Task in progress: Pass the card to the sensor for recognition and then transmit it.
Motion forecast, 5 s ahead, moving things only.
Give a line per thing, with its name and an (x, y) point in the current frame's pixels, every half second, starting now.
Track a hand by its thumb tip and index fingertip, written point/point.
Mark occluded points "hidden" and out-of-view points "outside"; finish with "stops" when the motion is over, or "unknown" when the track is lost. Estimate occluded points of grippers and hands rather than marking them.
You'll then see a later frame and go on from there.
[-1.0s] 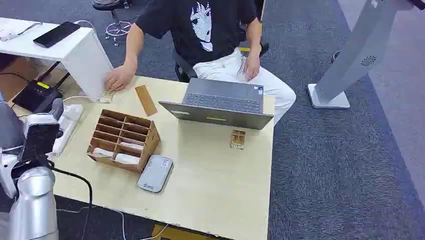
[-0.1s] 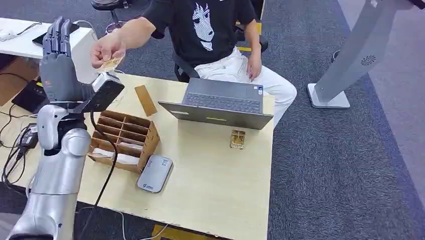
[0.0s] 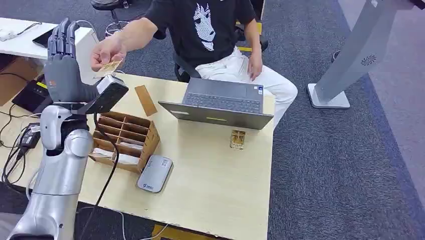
yellow printed card: (109, 68) (110, 76) (106, 72) (128, 87) (155, 115) (152, 141) (155, 159) (160, 168) (157, 166) (140, 152) (115, 120)
white-backed card: (103, 153) (103, 153) (103, 153) hidden (97, 145) (97, 145) (97, 145) (97, 145) (97, 145) (97, 145) hidden
wooden card organizer: (124, 140) (124, 140) (124, 140) (120, 137) (118, 134) stops
robot hand: (104, 80)/(76, 24) (111, 84)/(90, 38) (105, 74)/(104, 66) (129, 90)/(130, 83) (153, 119)/(158, 112) (151, 145)/(156, 139) (152, 160)/(157, 155) (158, 170)/(163, 164) (155, 168)/(159, 162) (139, 154)/(142, 148) (115, 123)/(118, 117)
human hand on the left: (118, 58)/(104, 64) (120, 68)/(108, 72) (114, 73)/(105, 78) (126, 97)/(118, 100) (130, 99)/(124, 101) (135, 97)/(129, 100) (131, 97)/(127, 101) (129, 97)/(126, 102) (130, 97)/(127, 102) (129, 97)/(126, 102) (114, 89)/(109, 93)
human hand on the right: (248, 71)/(251, 79) (250, 72)/(252, 80) (250, 74)/(252, 81) (249, 74)/(252, 81) (250, 76)/(253, 83) (247, 80)/(252, 85) stops

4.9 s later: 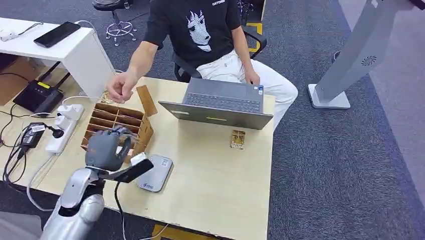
yellow printed card: (128, 136) (64, 56) (88, 74) (110, 91) (112, 96) (107, 96) stops
white-backed card: hidden (97, 145) (97, 145) (97, 145) (97, 145) (97, 145) (97, 145) (97, 145) (103, 150) (101, 142) (86, 118)
robot hand: (128, 139)/(131, 133) (62, 60)/(65, 52) (73, 75)/(62, 48) (85, 92)/(60, 46) (101, 120)/(83, 78) (100, 159)/(91, 115) (101, 162)/(96, 123) (110, 160)/(107, 127) (108, 156)/(111, 145) (101, 146)/(104, 139) (83, 121)/(86, 114)
human hand on the left: (124, 97)/(118, 101) (72, 55)/(70, 63) (94, 68)/(90, 74) (115, 81)/(109, 85) (121, 91)/(113, 94) (111, 93)/(103, 99) (108, 93)/(101, 100) (115, 87)/(107, 92) (125, 102)/(118, 106) (127, 107)/(120, 112) (112, 96)/(106, 102)

